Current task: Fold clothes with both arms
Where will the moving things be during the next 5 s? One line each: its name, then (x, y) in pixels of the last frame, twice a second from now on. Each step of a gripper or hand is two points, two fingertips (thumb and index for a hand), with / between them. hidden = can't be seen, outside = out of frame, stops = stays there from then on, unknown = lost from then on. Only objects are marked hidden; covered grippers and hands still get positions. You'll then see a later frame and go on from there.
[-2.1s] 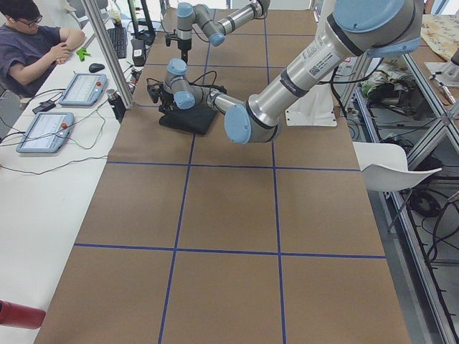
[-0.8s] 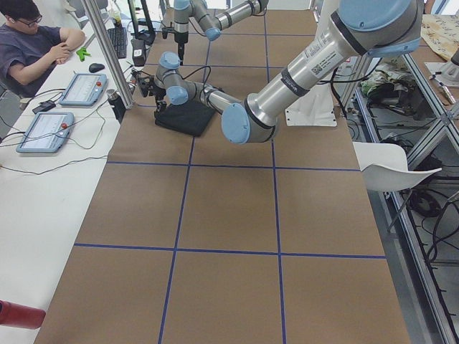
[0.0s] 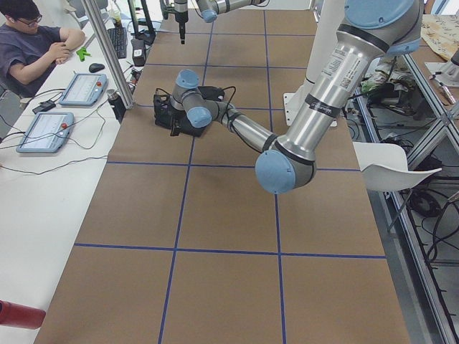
robot's left gripper: (172, 135)/(171, 119) (179, 158)/(182, 141) (178, 185)/(186, 166) (173, 201)/(185, 181) (177, 219)/(189, 199) (183, 236)/(197, 216) (189, 242)/(201, 221) (196, 249)/(207, 226) (202, 264)/(212, 238) (204, 260)/(213, 234) (203, 259)/(212, 233)
robot's right gripper: (184, 43)/(184, 35) (194, 28)/(193, 21) (207, 13)/(206, 8) (212, 8)/(212, 3) (216, 7)/(215, 1) (222, 7)/(221, 1) (229, 3)/outside (229, 3)/outside stops

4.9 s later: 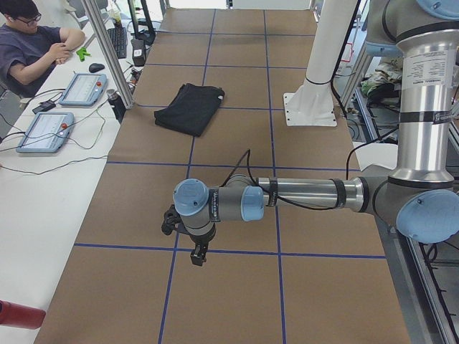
human hand on the left: (65, 44)/(71, 49) (62, 45)/(68, 49) (60, 47)/(66, 49) (58, 49)/(63, 49) (32, 38)/(33, 35) (7, 28)/(4, 22) (4, 37)/(3, 28) (3, 39)/(3, 30) (3, 41)/(2, 32) (27, 45)/(28, 39) (59, 49)/(63, 48)
human hand on the right: (60, 55)/(57, 62) (58, 58)/(55, 65) (55, 61)/(54, 68) (52, 64)/(53, 71) (43, 76)/(42, 84) (34, 88)/(32, 96) stops

